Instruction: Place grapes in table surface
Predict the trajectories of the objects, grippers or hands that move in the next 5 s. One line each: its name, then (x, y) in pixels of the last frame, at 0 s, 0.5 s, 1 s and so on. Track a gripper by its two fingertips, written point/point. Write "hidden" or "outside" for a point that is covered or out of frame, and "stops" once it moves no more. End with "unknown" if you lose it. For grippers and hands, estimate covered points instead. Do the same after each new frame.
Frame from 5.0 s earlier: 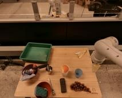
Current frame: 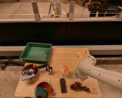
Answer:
blue plastic cup: (78, 73) (79, 73) (79, 73) (80, 73) (80, 73) (80, 73) (81, 74) (81, 74) (82, 74) stops
robot's right gripper: (84, 84)/(76, 71) (84, 85)/(76, 72) (85, 86)/(76, 73) (84, 87)/(77, 74) (85, 88)/(77, 75) (85, 89)/(77, 75) (84, 89)/(77, 76) (84, 88)/(77, 77) (81, 85)/(79, 80) (81, 82)/(80, 81) (83, 86)/(79, 79)

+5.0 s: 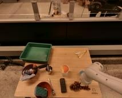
blue plastic cup: (83, 74) (83, 73) (84, 71) (85, 70) (86, 69) (87, 68) (88, 66) (89, 65) (89, 64) (90, 63) (91, 61)
robot's right gripper: (83, 86)/(79, 79) (83, 84)/(80, 80) (84, 85)/(80, 78) (84, 85)/(80, 79) (85, 86)/(80, 77) (85, 88)/(79, 77) (85, 87)/(80, 78) (85, 90)/(79, 78) (85, 86)/(81, 79) (84, 88)/(80, 79) (84, 88)/(80, 78)

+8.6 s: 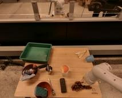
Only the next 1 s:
robot's right gripper: (83, 83)/(82, 79) (83, 84)/(81, 81) (85, 88)/(80, 76)

